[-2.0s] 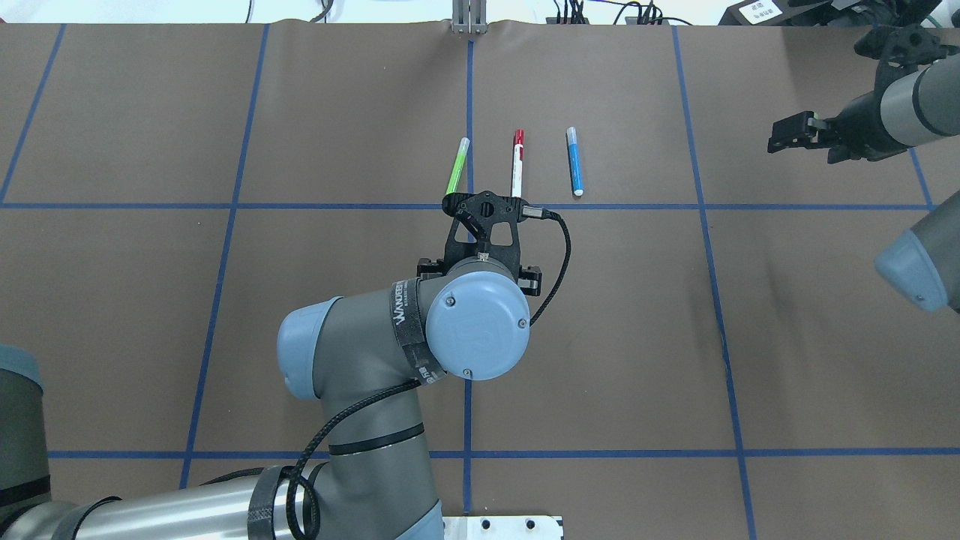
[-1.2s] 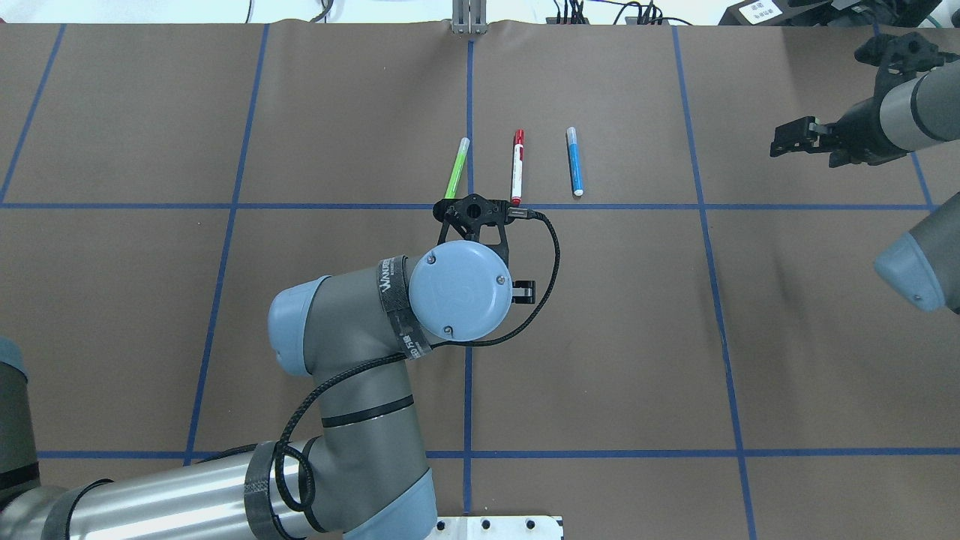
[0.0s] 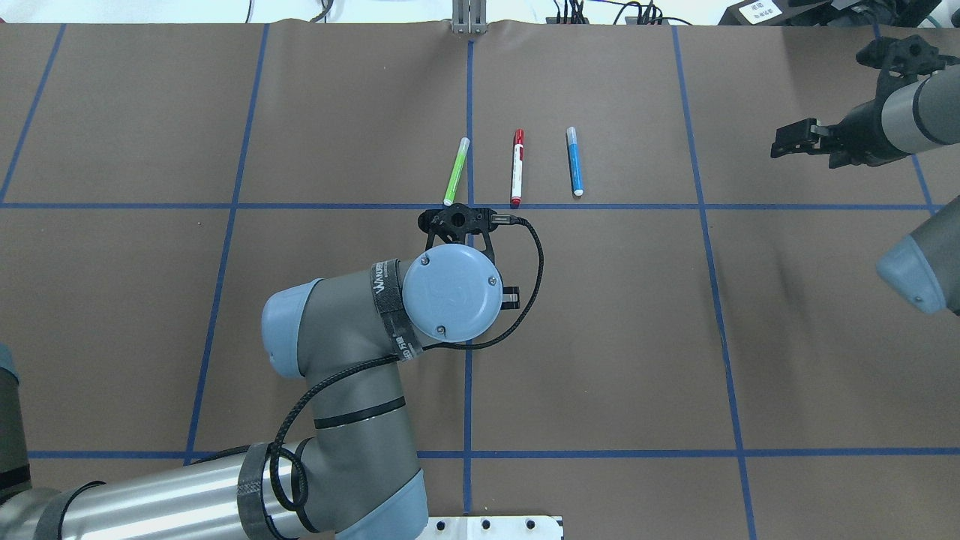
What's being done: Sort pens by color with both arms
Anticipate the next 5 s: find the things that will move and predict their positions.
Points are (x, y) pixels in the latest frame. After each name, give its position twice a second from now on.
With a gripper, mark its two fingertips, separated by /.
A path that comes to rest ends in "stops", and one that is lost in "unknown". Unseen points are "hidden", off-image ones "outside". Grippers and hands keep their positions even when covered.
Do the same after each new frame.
yellow marker pen: hidden hidden hidden hidden hidden hidden hidden hidden (396, 133) (397, 145) (397, 159)
robot's left gripper: (451, 301)/(481, 300) (455, 313)/(485, 311) (455, 315)/(485, 314) (458, 314)/(486, 313) (467, 314)/(479, 313) (461, 292)/(474, 291) (434, 236)/(448, 234) (416, 151)/(428, 148) (395, 139)/(406, 136) (388, 160)/(397, 157) (392, 169)/(402, 167)

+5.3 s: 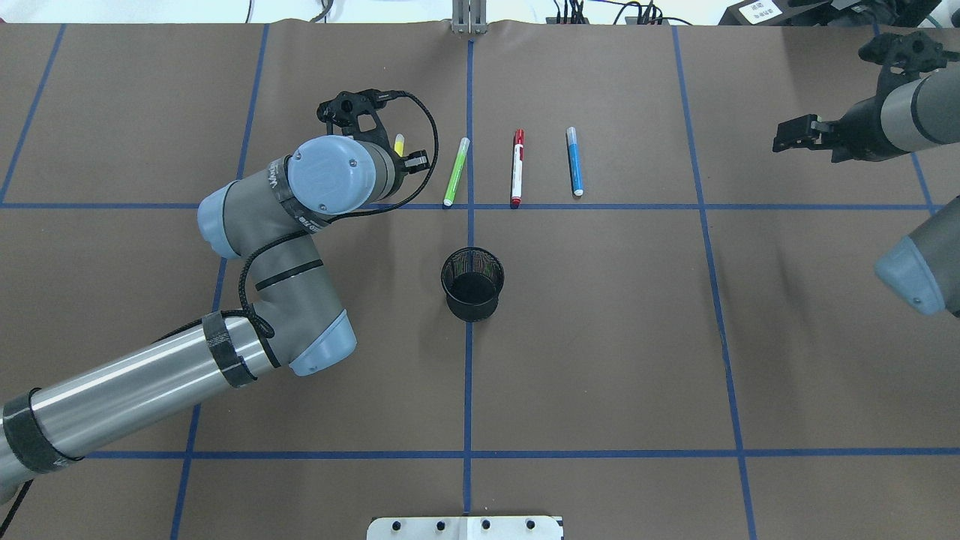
robot's left gripper: (396, 172)/(405, 169) (383, 179)/(421, 169) (357, 176)/(411, 166) (221, 160)/(282, 168) (6, 158)/(69, 174) outside outside outside stops
robot's right gripper: (776, 146)/(831, 156) (776, 147)/(832, 156) (772, 146)/(826, 154) (795, 146)/(852, 150) (890, 147)/(951, 142) outside outside outside outside outside outside

